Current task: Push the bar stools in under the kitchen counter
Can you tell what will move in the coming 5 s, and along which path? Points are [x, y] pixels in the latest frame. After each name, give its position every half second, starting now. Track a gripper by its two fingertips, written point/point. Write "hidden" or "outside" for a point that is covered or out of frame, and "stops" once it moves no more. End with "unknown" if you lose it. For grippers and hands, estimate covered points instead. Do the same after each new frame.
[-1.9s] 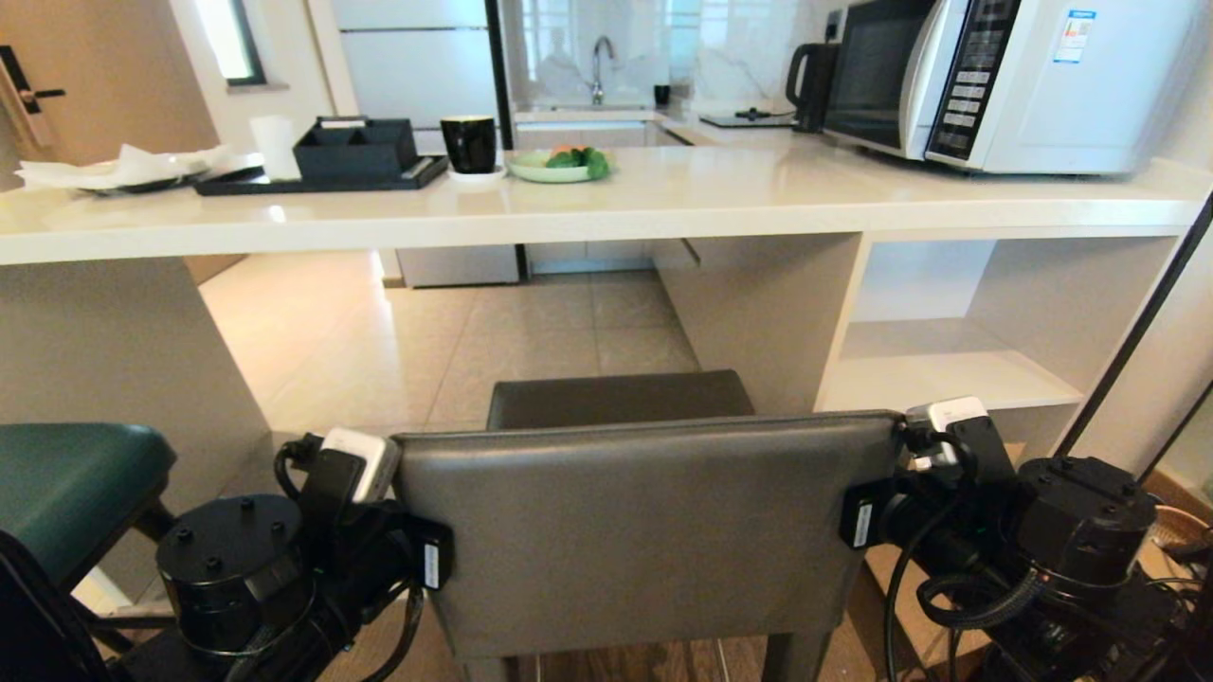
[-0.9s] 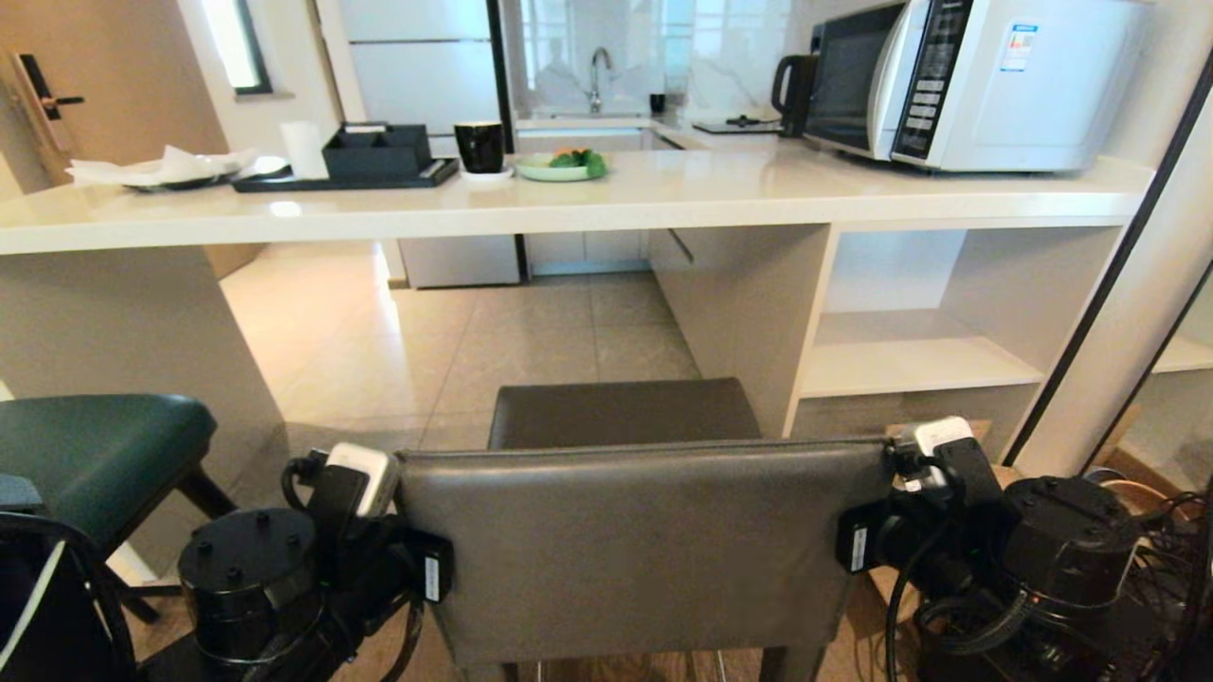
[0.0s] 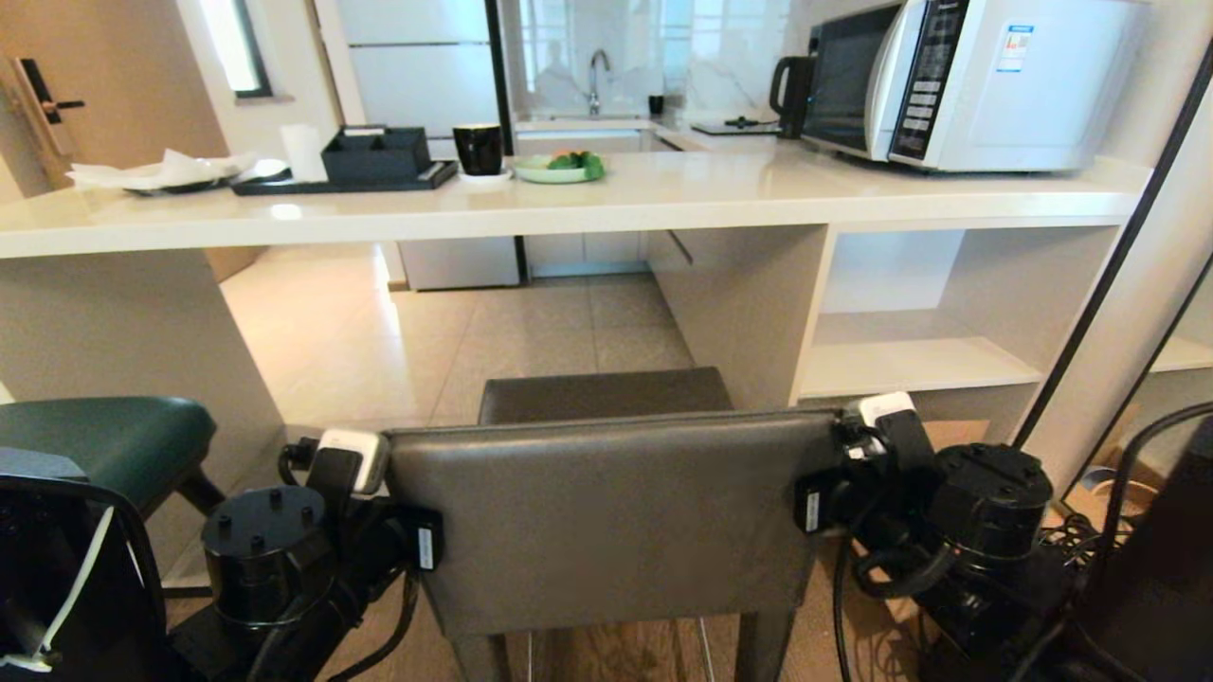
grey leather bar stool: [612, 542] [603, 528] [603, 524] [603, 521] stops
teal leather bar stool: [82, 530] [82, 530] [80, 529] [78, 527] [78, 527] [78, 527] [78, 527] [70, 535] [54, 560] [30, 598] [14, 627]
robot's left gripper: [481, 494]/[483, 494] [487, 494]/[490, 495] [473, 459]/[476, 459] [453, 410]/[455, 410] [447, 432]/[450, 432] [447, 420]/[450, 420] [458, 422]/[461, 423] stops
robot's right gripper: [763, 435]/[764, 434] [751, 394]/[753, 393] [764, 440]/[765, 440] [763, 460]/[765, 459] [768, 399]/[770, 399] [771, 386]/[773, 385] [760, 377]/[762, 376] stops

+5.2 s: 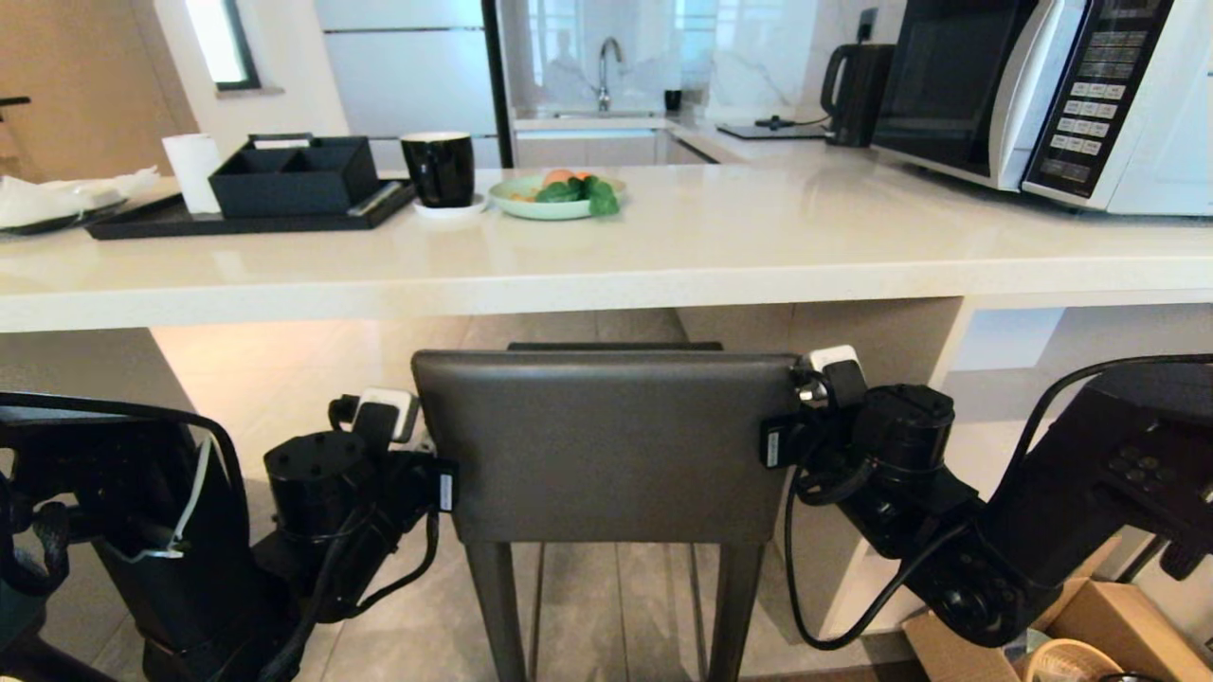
teal leather bar stool: [9, 635] [9, 635] [9, 630] [9, 625] hidden [19, 618] stops
robot's left gripper: [466, 423]/[468, 423] [461, 426]/[464, 426] [374, 406]/[377, 406] [320, 442]/[323, 442] [209, 418]/[213, 418] outside outside outside outside stops
robot's right gripper: [764, 378]/[765, 377] [769, 378]/[770, 377] [855, 351]/[857, 350] [940, 374]/[943, 374] [1109, 379]/[1111, 379] outside outside outside outside outside outside

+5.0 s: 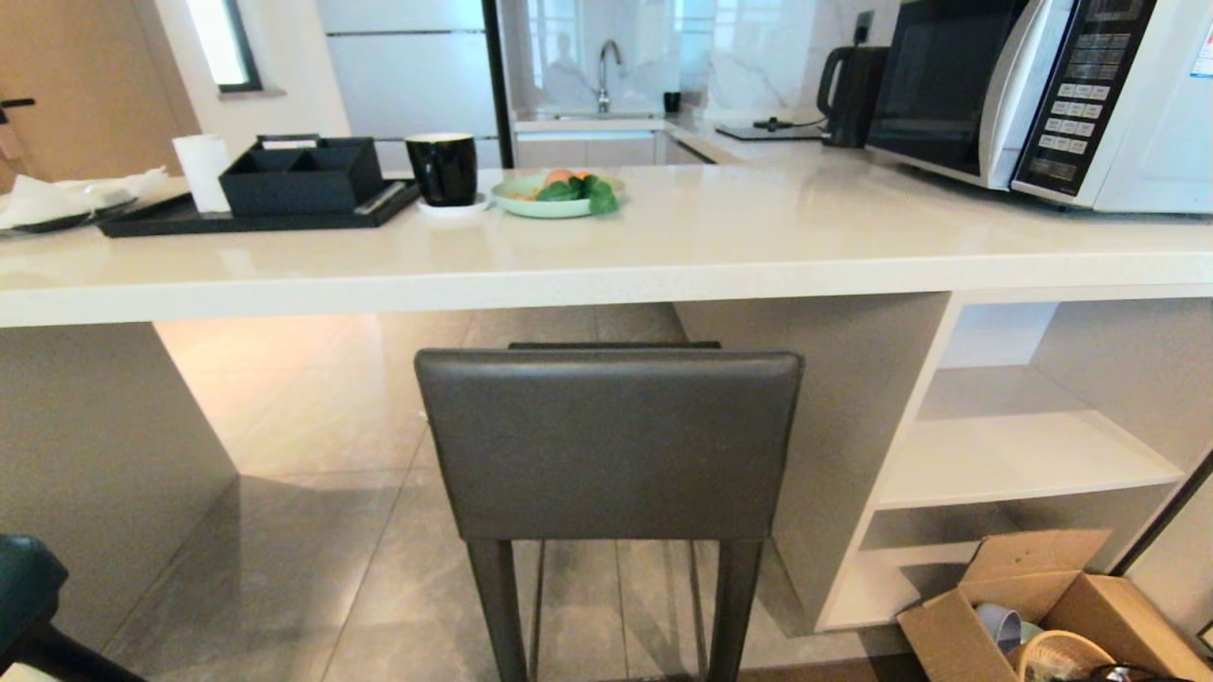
grey leather bar stool: [610, 511] [607, 466] [605, 421] [603, 412] [634, 408] [682, 407] [729, 406] [752, 402] [743, 383] [753, 376] [779, 375]
teal leather bar stool: [23, 612] [51, 584] [80, 557] [88, 551] [111, 552] [141, 555] [170, 558] [184, 554] [197, 538] [210, 532] [229, 533]

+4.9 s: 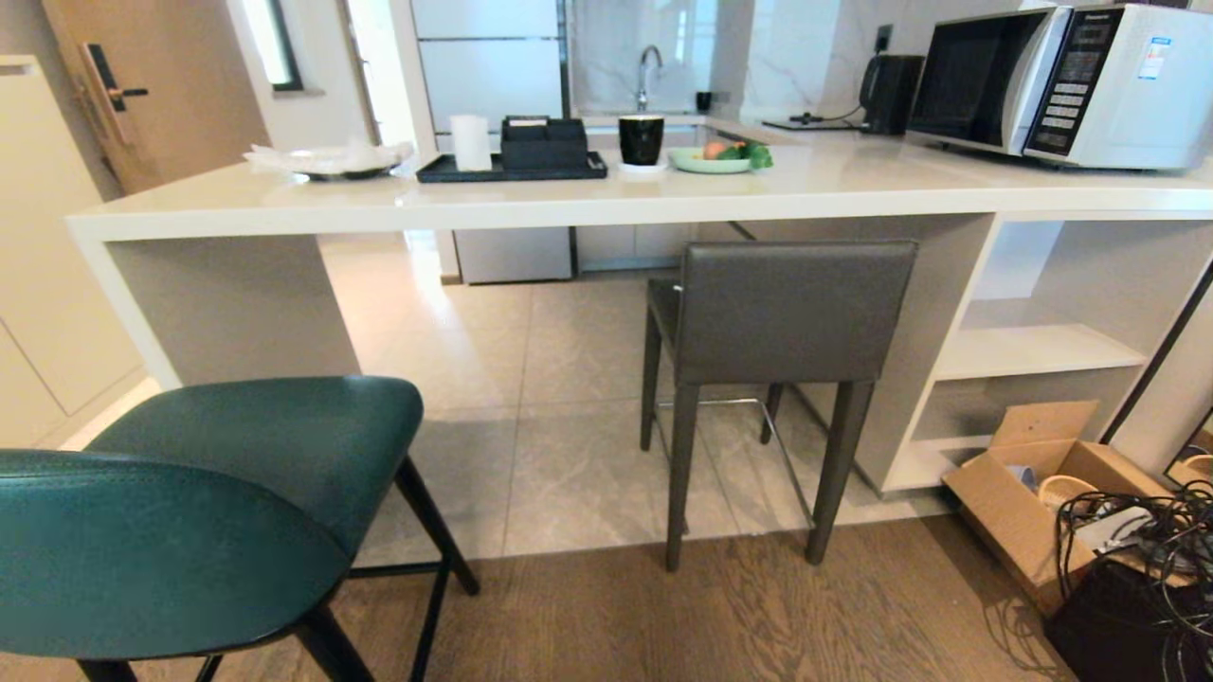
grey leather bar stool: [768, 375] [810, 374] [853, 372] [895, 371] [936, 369] [961, 369] stops
teal leather bar stool: [220, 532] [255, 535] [303, 536] [358, 536] [464, 536] [552, 536] stops
robot's left gripper: outside outside outside outside outside outside outside [7, 652]/[12, 653] [226, 486]/[230, 487] [305, 460]/[308, 460] [325, 500]/[328, 501]
robot's right gripper: outside outside outside outside outside outside outside outside [1146, 453]/[1149, 453] [931, 418]/[933, 417] [872, 437]/[873, 436]

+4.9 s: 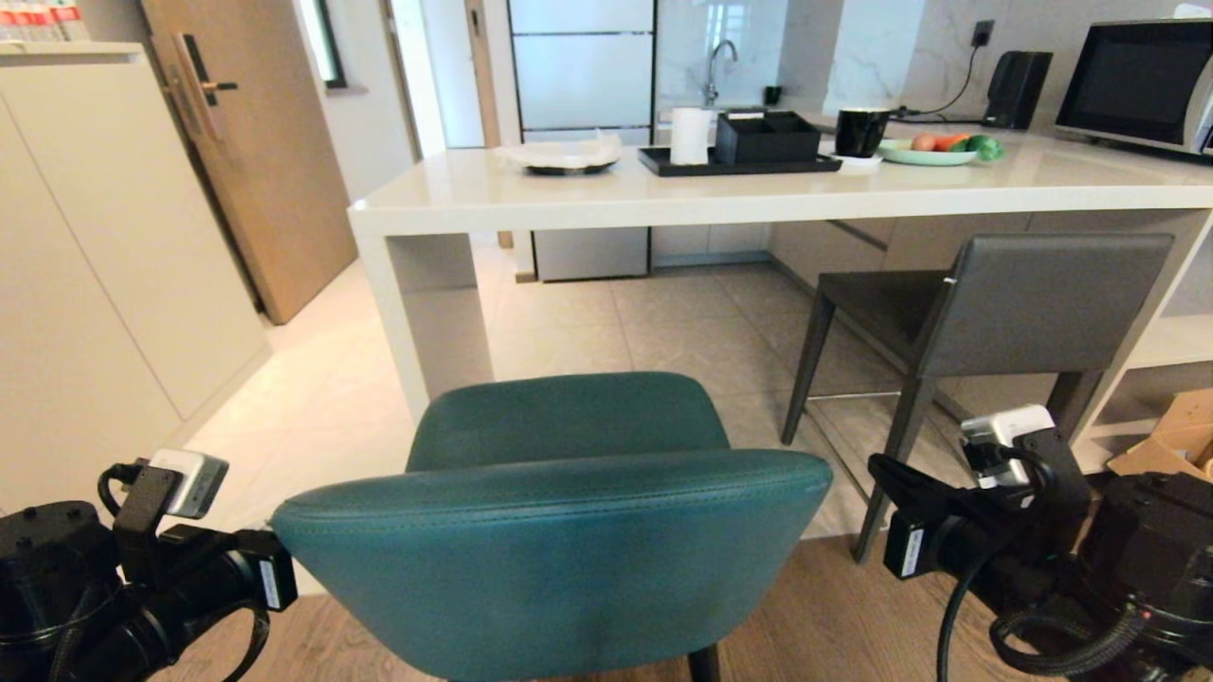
teal leather bar stool: [553, 536] [553, 536] [553, 536] [553, 520] [553, 516] [566, 513] [589, 510] [595, 503] [627, 496] [640, 493] [648, 490]
robot's left gripper: [326, 491]/[329, 492] [332, 497]/[335, 497] [336, 498]/[338, 498] [337, 498]/[340, 498] [337, 496]/[340, 497] [370, 483]/[372, 483] [406, 467]/[409, 467] [427, 472]/[429, 472] [461, 466]/[463, 466] [485, 426]/[487, 426] [461, 399]/[464, 399]
robot's right gripper: [879, 438]/[881, 438] [859, 452]/[861, 451] [854, 455]/[856, 454] [852, 456]/[854, 455] [854, 451]/[856, 451] [832, 441]/[833, 441] [804, 444]/[806, 443] [795, 413]/[796, 412] [827, 380]/[828, 380] [838, 396]/[840, 396] [821, 413]/[823, 412]

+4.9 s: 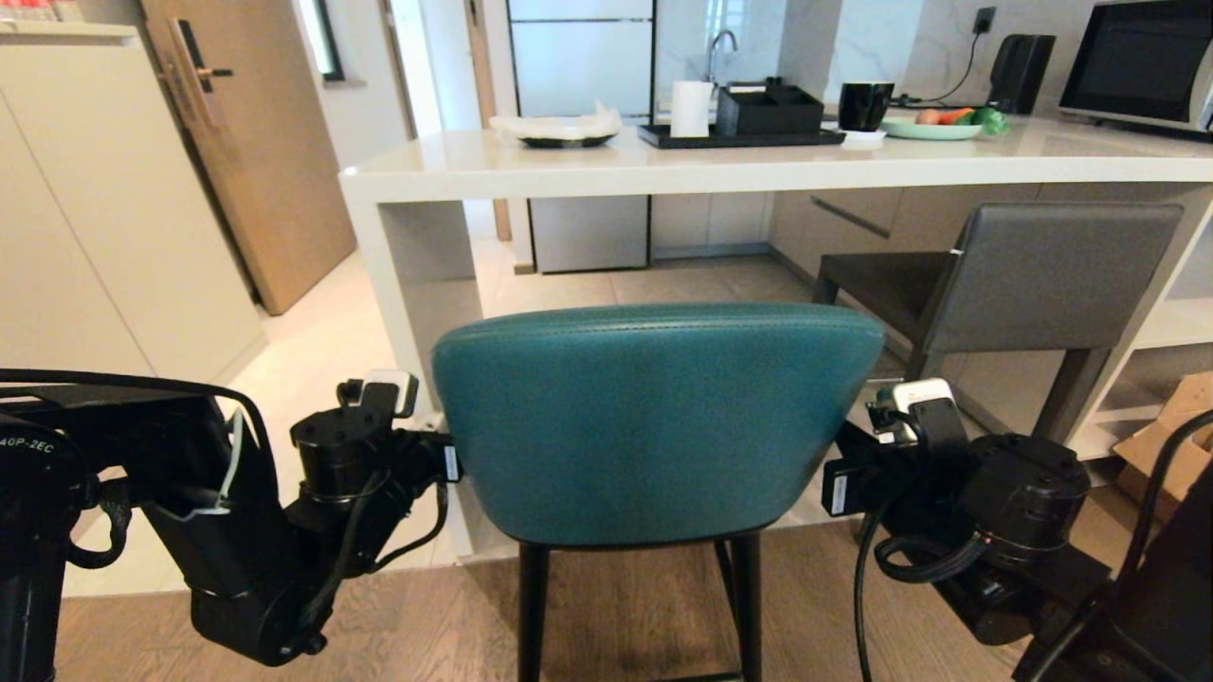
grey leather bar stool: [972, 347] [971, 347] [989, 357] [1017, 374] [1059, 407] [1106, 443] stops
teal leather bar stool: [650, 491] [636, 488] [633, 487] [633, 487] [633, 487] [631, 485] [625, 477] [602, 472] [596, 469] stops
robot's left gripper: [464, 399]/[467, 399] [448, 396]/[451, 397] [450, 404]/[452, 404] [451, 405]/[453, 405] [451, 404]/[454, 405] [450, 403]/[453, 403] [444, 396]/[447, 396] [418, 387]/[421, 387] [414, 373]/[417, 374] [416, 356]/[419, 356] [407, 370]/[409, 370]
robot's right gripper: [823, 410]/[825, 410] [805, 406]/[807, 405] [805, 405]/[807, 405] [806, 405]/[808, 405] [806, 405]/[808, 404] [807, 401]/[808, 400] [796, 380]/[798, 380] [774, 365]/[775, 365] [771, 362]/[772, 362] [757, 348]/[759, 348] [768, 366]/[769, 366]

